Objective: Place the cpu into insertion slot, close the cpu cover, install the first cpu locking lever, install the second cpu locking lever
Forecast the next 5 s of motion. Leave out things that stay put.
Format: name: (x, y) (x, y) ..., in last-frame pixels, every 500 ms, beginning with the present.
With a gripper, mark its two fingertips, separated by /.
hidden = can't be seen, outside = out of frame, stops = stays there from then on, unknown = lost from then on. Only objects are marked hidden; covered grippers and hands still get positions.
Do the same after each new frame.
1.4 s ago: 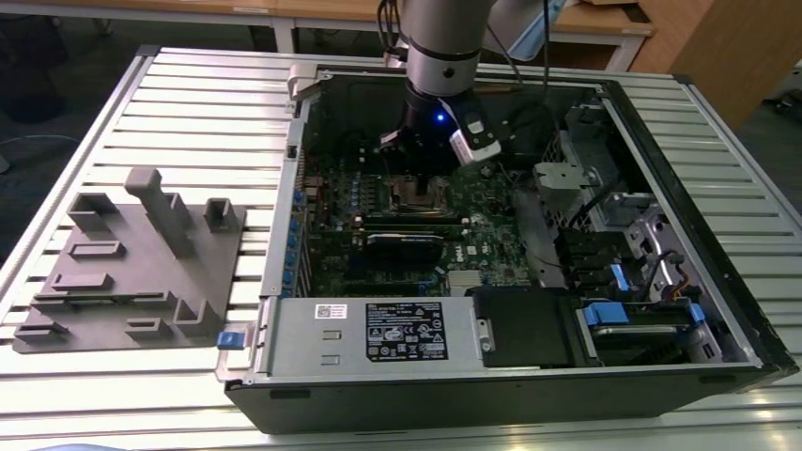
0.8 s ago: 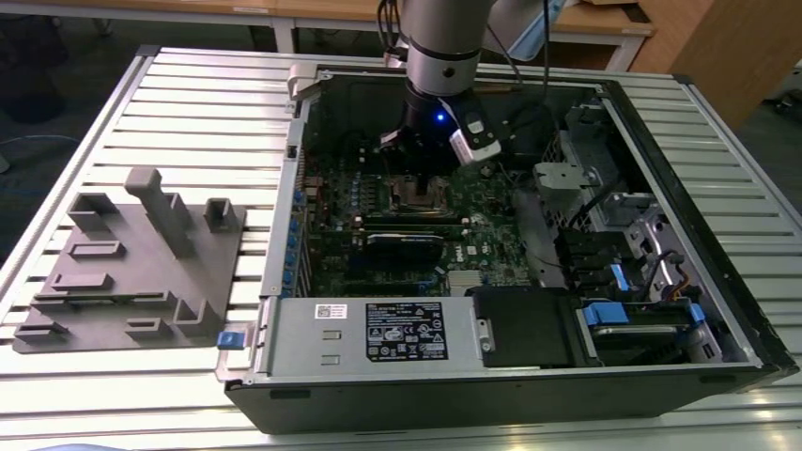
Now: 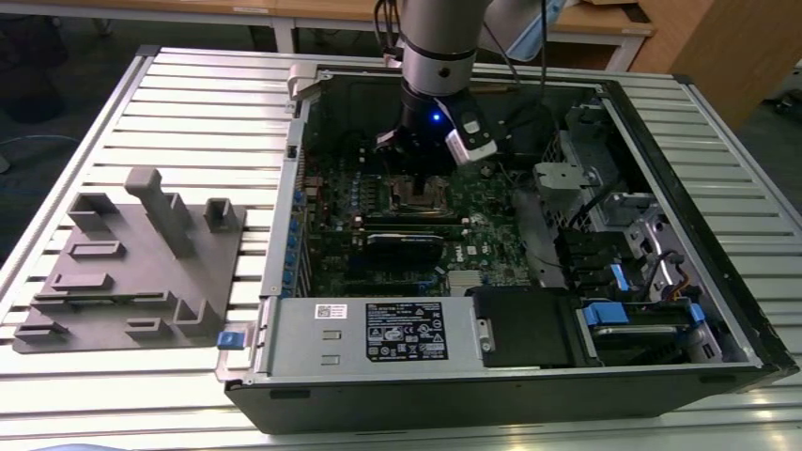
gripper: (419, 190)/(418, 190) (411, 191)/(411, 191) (406, 191)/(405, 191) (402, 191)/(402, 191) stops

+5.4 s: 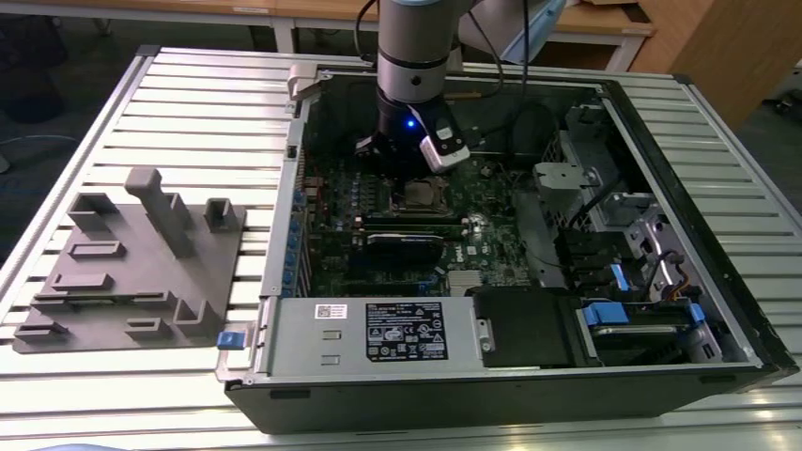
gripper: (399, 195)/(398, 195) (399, 193)/(399, 193) (399, 191)/(399, 191) (400, 187)/(399, 187) (400, 182)/(400, 182) (400, 182)/(400, 182) (401, 183)/(401, 183) (403, 184)/(403, 184) (409, 184)/(409, 184) (416, 184)/(416, 184) (423, 184)/(422, 184)

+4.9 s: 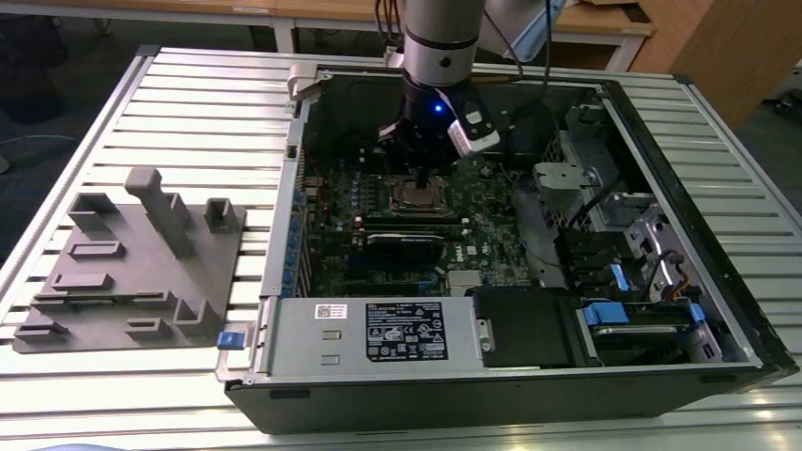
gripper: (422, 184)/(422, 184) (423, 184)/(422, 184) (423, 182)/(423, 182) (424, 179)/(423, 179) (424, 178)/(423, 178) (424, 178)/(423, 178) (423, 178)/(423, 178) (417, 178)/(416, 178) (408, 178)/(408, 178) stops

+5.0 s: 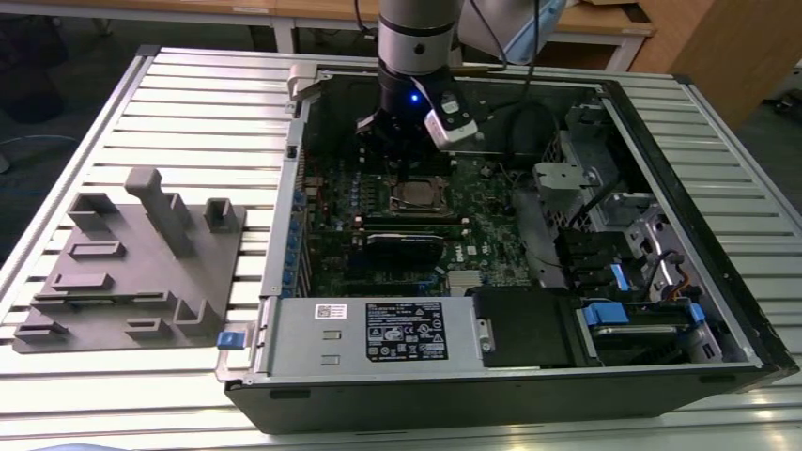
gripper: (403, 178)/(403, 178) (401, 178)/(400, 178) (392, 178)/(391, 178) (383, 178)/(382, 178) (376, 178)/(375, 178) (375, 177)/(375, 177) (376, 173)/(375, 173) stops

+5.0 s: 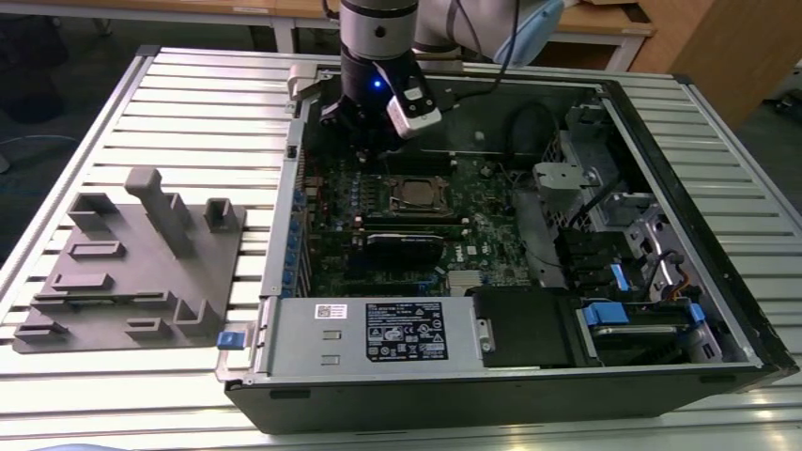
gripper: (372, 169)/(372, 169) (372, 167)/(371, 167) (371, 163)/(370, 163) (370, 159)/(370, 159) (369, 155)/(369, 155) (369, 152)/(369, 152) (369, 151)/(369, 151) (369, 150)/(369, 150) (369, 148)/(369, 148) (370, 146)/(370, 146) (376, 147)/(375, 147)

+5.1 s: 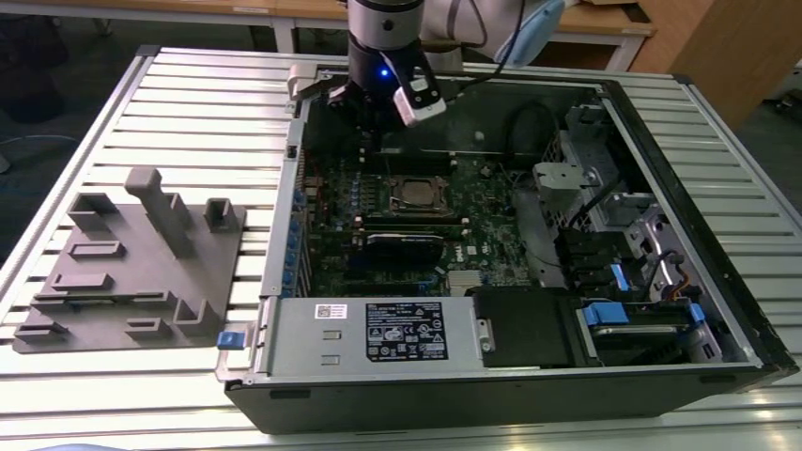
metal cpu locking lever: (386, 160) (391, 160) (395, 160) (400, 160) (407, 164) stops
gripper: (377, 147)/(377, 147) (381, 147)/(380, 147) (386, 147)/(386, 147) (392, 147)/(392, 147) (393, 147)/(392, 147) (395, 147)/(394, 147) (400, 148)/(400, 148) (406, 149)/(406, 149) (407, 153)/(407, 153) (411, 155)/(411, 155) (412, 157)/(412, 157)

